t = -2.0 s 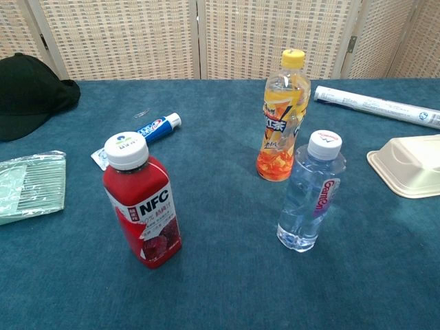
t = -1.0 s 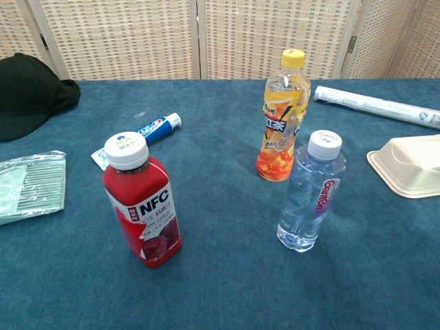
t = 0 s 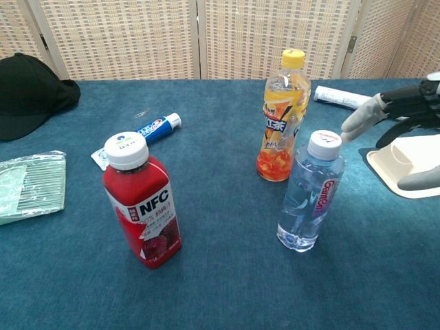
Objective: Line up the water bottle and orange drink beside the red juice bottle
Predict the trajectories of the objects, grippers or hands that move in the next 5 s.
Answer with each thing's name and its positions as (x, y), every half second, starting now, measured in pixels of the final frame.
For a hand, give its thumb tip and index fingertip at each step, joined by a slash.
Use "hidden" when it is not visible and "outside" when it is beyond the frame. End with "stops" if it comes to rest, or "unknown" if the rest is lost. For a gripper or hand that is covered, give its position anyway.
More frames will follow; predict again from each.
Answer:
clear water bottle: (310, 193) (310, 193) (307, 191) (285, 183) (242, 186) (231, 209) (234, 211) (243, 208) stops
five-fingered robot hand: (399, 184)/(342, 129) (367, 195)/(323, 139) (334, 199)/(302, 148) (303, 188)/(273, 144) (260, 191)/(228, 146) (249, 216)/(222, 168) (253, 225)/(223, 159) (300, 196)/(254, 102) (360, 147)/(316, 53) (358, 112)/(339, 35) (313, 124)/(303, 66)

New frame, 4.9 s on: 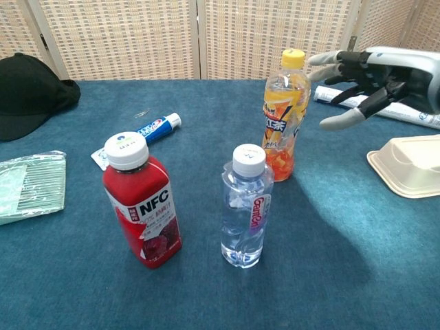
orange drink bottle: (283, 118) (282, 117) (296, 108) (332, 135) (357, 168) (360, 184) (350, 180) (350, 188) (346, 188) stops
five-fingered robot hand: (320, 124)/(308, 61) (286, 122)/(283, 83) (301, 115)/(300, 74) (345, 146)/(340, 98) (375, 187)/(348, 131) (377, 202)/(334, 151) (368, 198)/(326, 147) (369, 209)/(324, 157) (396, 212)/(343, 120) (439, 155)/(429, 60) outside

